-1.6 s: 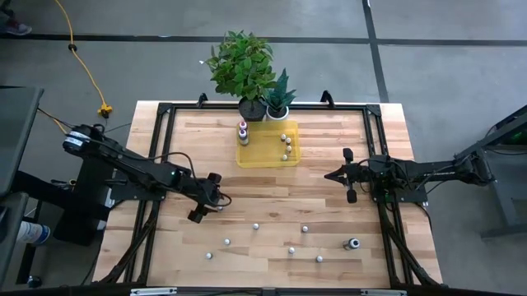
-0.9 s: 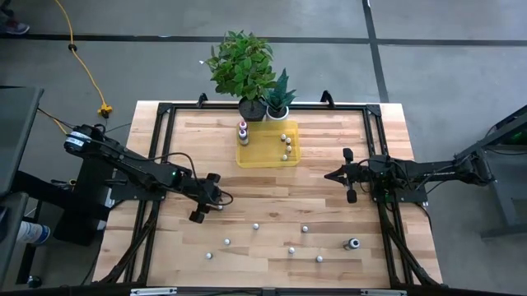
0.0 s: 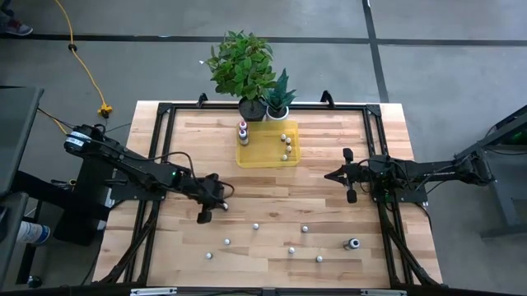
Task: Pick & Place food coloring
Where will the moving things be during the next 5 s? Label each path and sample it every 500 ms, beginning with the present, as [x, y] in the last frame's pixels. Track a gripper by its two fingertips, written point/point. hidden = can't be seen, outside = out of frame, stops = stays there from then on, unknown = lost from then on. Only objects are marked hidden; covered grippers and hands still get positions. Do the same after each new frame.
small white-capped food coloring bottle: [225, 206] [240, 182] [254, 158] hidden hidden hidden hidden hidden hidden hidden hidden
robot's left gripper: [225, 206]/[225, 207] [240, 190]/[241, 192] [252, 151]/[253, 152] [271, 146]/[272, 147] [272, 139]/[273, 140] [275, 131]/[277, 132] [277, 132]/[279, 133] [276, 133]/[278, 134] [275, 132]/[279, 135] [280, 125]/[286, 130] [296, 137]/[300, 144]

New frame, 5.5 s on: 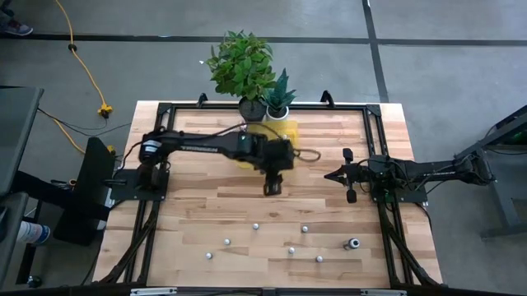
small white-capped food coloring bottle: [256, 226] [256, 226] [256, 226] [256, 226] [256, 226] [256, 226] [256, 226] [256, 226] [256, 226] [259, 225] [265, 208]
robot's left gripper: [282, 170]/[282, 179] [255, 200]/[252, 209] [249, 217]/[244, 225] [254, 219]/[249, 227] [257, 222]/[253, 230] [259, 223]/[254, 231] [261, 222]/[257, 230] [260, 223]/[256, 231] [261, 224]/[257, 231] [260, 227]/[259, 229] [268, 215]/[267, 218]

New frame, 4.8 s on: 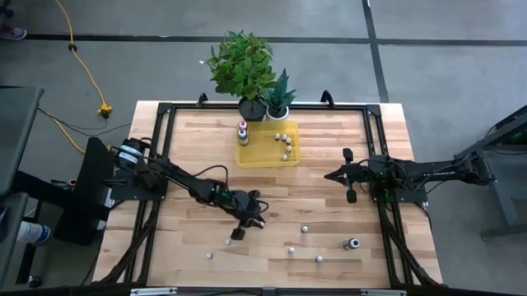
small white-capped food coloring bottle: [262, 224] [269, 183] [278, 143] hidden hidden hidden hidden hidden hidden hidden [278, 145]
robot's left gripper: [264, 225]/[264, 228] [272, 184]/[272, 186] [278, 141]/[279, 142] [286, 137]/[288, 138] [286, 140]/[288, 142] [280, 142]/[281, 143] [281, 141]/[282, 143] [280, 142]/[282, 144] [279, 140]/[283, 145] [283, 136]/[286, 141] [289, 137]/[291, 143]

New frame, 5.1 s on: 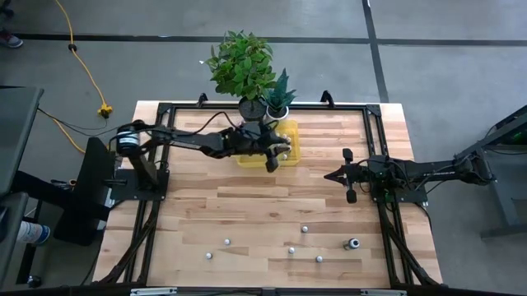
robot's left gripper: [288, 140]/[290, 147] [255, 171]/[255, 178] [217, 197]/[213, 204] [206, 208]/[204, 215] [212, 221]/[215, 225] [223, 234]/[228, 239] [225, 238]/[231, 242] stops

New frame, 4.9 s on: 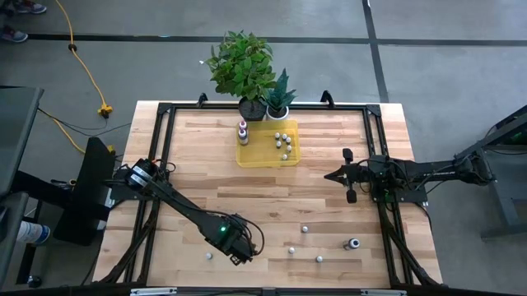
robot's left gripper: [224, 239]/[229, 244] [225, 240]/[229, 246] [230, 242]/[230, 243] [247, 224]/[247, 225] [253, 177]/[254, 178] [262, 148]/[263, 149] [272, 144]/[272, 145] [276, 147]/[277, 148] stops

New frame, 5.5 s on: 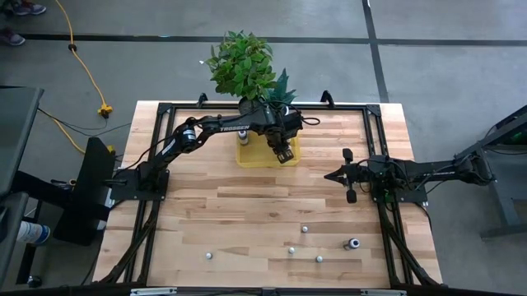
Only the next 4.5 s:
robot's left gripper: [279, 146]/[281, 149] [286, 139]/[288, 143] [291, 155]/[292, 166] [270, 172]/[271, 186] [235, 193]/[235, 209] [221, 230]/[216, 244] [209, 243]/[202, 257] [213, 249]/[206, 262] [212, 251]/[207, 261] [211, 253]/[208, 260]

